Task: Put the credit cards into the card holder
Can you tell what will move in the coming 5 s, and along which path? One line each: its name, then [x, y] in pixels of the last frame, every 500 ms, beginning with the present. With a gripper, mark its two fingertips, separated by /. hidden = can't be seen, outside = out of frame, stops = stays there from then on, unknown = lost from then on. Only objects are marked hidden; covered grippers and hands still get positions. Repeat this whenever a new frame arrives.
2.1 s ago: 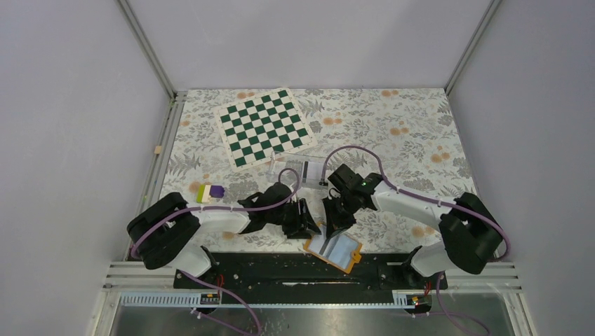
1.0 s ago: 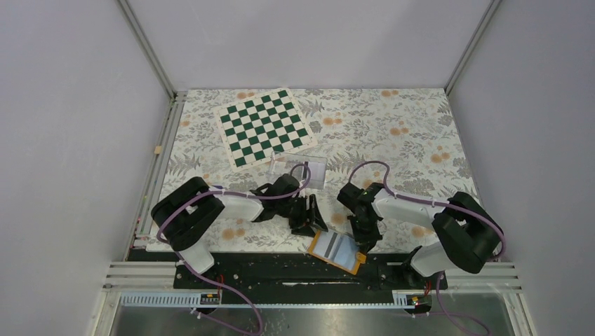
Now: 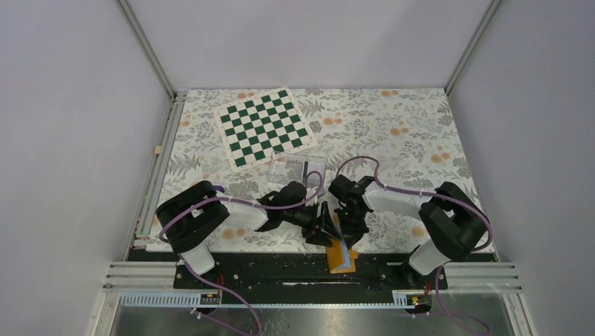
orange card holder: [339, 253] [334, 256] [330, 259] [327, 258] [324, 258] stops
robot's left gripper: [333, 244]/[342, 239] [331, 246]/[340, 240] [325, 250]/[335, 244] [321, 250]/[332, 246] [318, 248]/[329, 245] [307, 247]/[320, 246] [308, 247]/[315, 247] [308, 246]/[313, 246] [305, 244]/[317, 244] [309, 246]/[318, 243] [311, 242]/[317, 240]
robot's right gripper: [348, 246]/[348, 246] [340, 244]/[340, 244] [341, 254]/[341, 254] [342, 261]/[342, 261] [344, 247]/[357, 245] [335, 251]/[350, 249] [332, 250]/[342, 249] [334, 253]/[339, 253] [335, 254]/[335, 254] [328, 239]/[328, 239] [328, 245]/[340, 245]

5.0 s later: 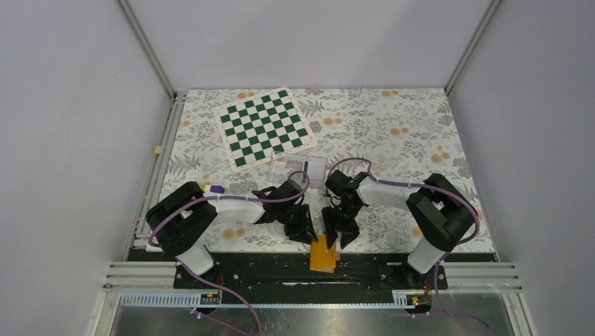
orange card holder: [324, 253] [319, 248] [312, 234] [316, 226] [317, 226] [317, 226] [317, 226] [318, 226] [316, 229] [314, 233] [313, 234]
robot's left gripper: [311, 242]/[317, 240] [312, 238]/[314, 237] [309, 219]/[311, 218] [301, 218]/[309, 214] [306, 227]/[314, 223] [306, 227]/[312, 224] [306, 230]/[312, 228] [303, 231]/[310, 230] [303, 231]/[310, 230] [304, 225]/[314, 224] [316, 231]/[323, 230]
robot's right gripper: [328, 247]/[340, 247] [330, 249]/[331, 250] [322, 225]/[322, 225] [319, 215]/[328, 215] [317, 221]/[327, 222] [317, 230]/[327, 231] [324, 233]/[335, 233] [318, 219]/[330, 219] [325, 221]/[328, 221] [324, 229]/[325, 229] [323, 230]/[324, 230]

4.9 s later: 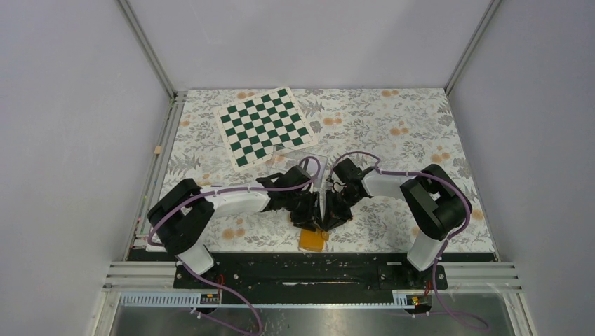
robot's left gripper: [316, 229]/[324, 228] [320, 230]/[324, 229] [322, 233]/[324, 233] [320, 233]/[320, 233] [317, 231]/[317, 231] [314, 228]/[314, 228] [313, 228]/[314, 228] [313, 227]/[313, 227] [309, 225]/[309, 225] [311, 226]/[311, 226] [309, 234]/[309, 234]
robot's right gripper: [323, 230]/[324, 230] [322, 230]/[323, 230] [322, 230]/[323, 230] [322, 230]/[324, 231] [327, 229]/[337, 230] [326, 224]/[327, 224] [317, 220]/[317, 220] [320, 224]/[320, 224] [320, 224]/[320, 224] [317, 221]/[326, 223] [313, 218]/[321, 221]

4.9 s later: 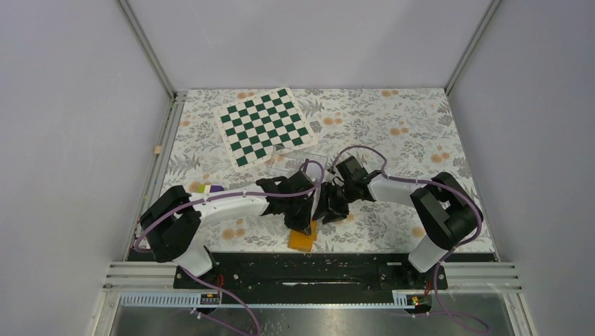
robot's left gripper: [310, 233]/[310, 233] [309, 236]/[310, 236] [310, 235]/[311, 235] [308, 231]/[308, 231] [305, 233]/[305, 233] [303, 236]/[303, 236] [302, 235]/[302, 235] [296, 234]/[297, 234] stops
robot's right gripper: [313, 219]/[322, 222] [311, 218]/[314, 219] [311, 223]/[312, 224] [310, 223]/[310, 223] [312, 224]/[312, 224] [311, 217]/[316, 218] [307, 226]/[307, 226] [303, 224]/[303, 224] [309, 227]/[311, 227] [307, 222]/[307, 222] [302, 227]/[302, 227]

